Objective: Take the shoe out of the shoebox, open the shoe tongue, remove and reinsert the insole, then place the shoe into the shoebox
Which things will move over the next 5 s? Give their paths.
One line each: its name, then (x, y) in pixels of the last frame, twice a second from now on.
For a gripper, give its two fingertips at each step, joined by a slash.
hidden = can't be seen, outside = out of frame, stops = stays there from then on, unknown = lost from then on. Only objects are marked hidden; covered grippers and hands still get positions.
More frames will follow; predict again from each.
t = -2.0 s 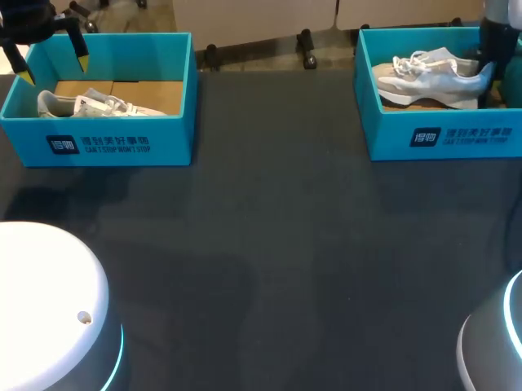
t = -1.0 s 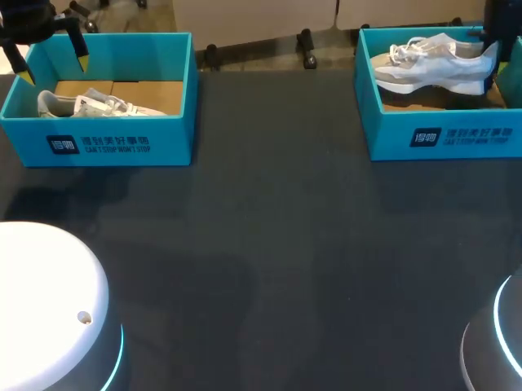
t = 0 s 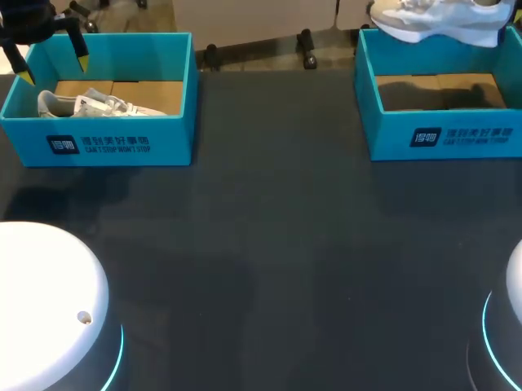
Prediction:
white and beige sneaker: (442, 14) (440, 2) (434, 2) (396, 10) (356, 25) (329, 52) (312, 77) (311, 78) (303, 88) (277, 129) (273, 179)
robot's right gripper: (504, 21)/(512, 20) (504, 11)/(512, 11) (502, 11)/(509, 11) (460, 15)/(467, 15) (424, 32)/(431, 31) (400, 59)/(408, 58) (385, 79)/(393, 79) (386, 80)/(394, 79) (380, 95)/(388, 94) (357, 141)/(365, 141) (353, 193)/(362, 193)

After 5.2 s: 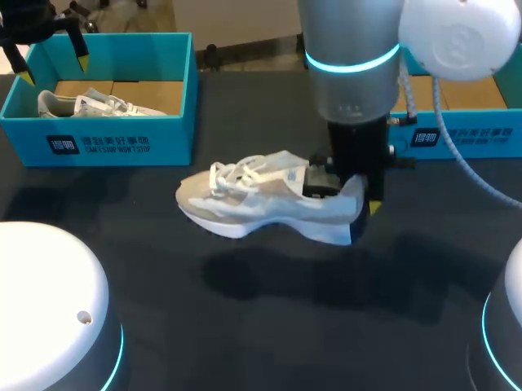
white and beige sneaker: (272, 199) (281, 206) (277, 213) (277, 230) (274, 240) (266, 244) stops
robot's right gripper: (359, 211)/(369, 211) (369, 219)/(378, 220) (364, 217)/(373, 217) (361, 229)/(370, 229) (348, 240)/(356, 239) (339, 239)/(347, 238) (336, 243)/(345, 242) (311, 232)/(352, 230) (308, 216)/(353, 205) (310, 214)/(350, 194) (311, 214)/(351, 194)

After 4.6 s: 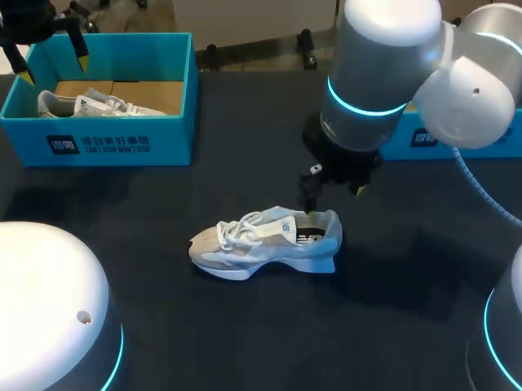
robot's right gripper: (311, 214)/(350, 194) (311, 214)/(351, 194) (315, 215)/(344, 184) (327, 220)/(342, 182) (354, 246)/(361, 206) (366, 238)/(363, 198) (368, 241)/(365, 200) (368, 252)/(363, 212) (355, 248)/(352, 210) (340, 248)/(339, 211) (325, 257)/(325, 221)

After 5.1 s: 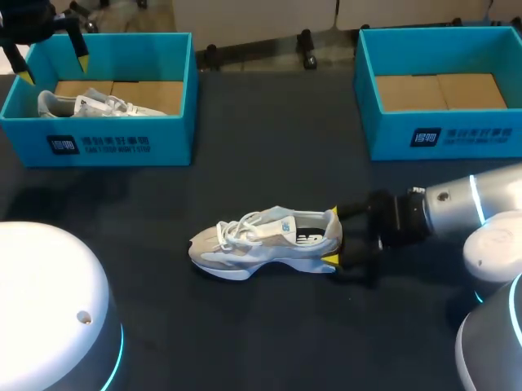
robot's left gripper: (81, 70)/(36, 82) (81, 70)/(36, 82) (81, 70)/(36, 82) (81, 70)/(36, 82) (81, 70)/(36, 82) (80, 71)/(35, 84) (68, 64)/(31, 88) (85, 77)/(66, 108) (100, 96)/(104, 124) (98, 94)/(109, 117) (116, 106)/(147, 123)
robot's right gripper: (324, 260)/(324, 224) (317, 263)/(317, 227) (313, 261)/(312, 230) stops

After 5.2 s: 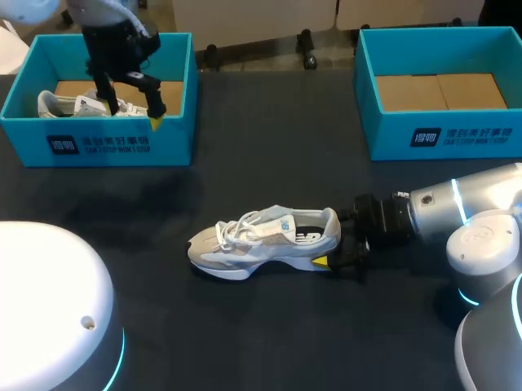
robot's left gripper: (118, 114)/(155, 126) (122, 149)/(168, 147) (151, 177)/(198, 177) (184, 194)/(232, 197) (198, 202)/(245, 207) (199, 202)/(247, 204) (224, 211)/(271, 217) (249, 212)/(294, 221) (261, 216)/(305, 227) (258, 223)/(301, 233) (250, 227)/(292, 236)

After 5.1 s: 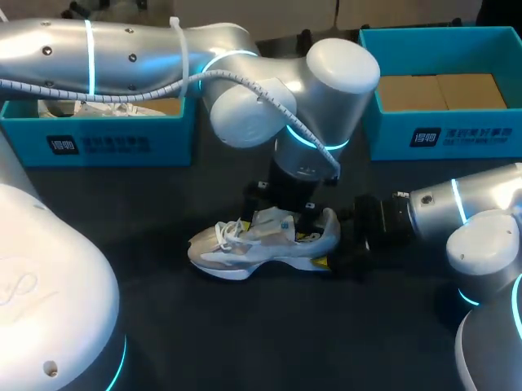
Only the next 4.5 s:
robot's left gripper: (249, 227)/(290, 235) (231, 223)/(273, 229) (234, 225)/(265, 229) (244, 223)/(246, 224) (218, 223)/(220, 223) (193, 238)/(211, 239) (178, 239)/(207, 241) (188, 234)/(223, 236) (203, 231)/(245, 235) (205, 210)/(252, 217)

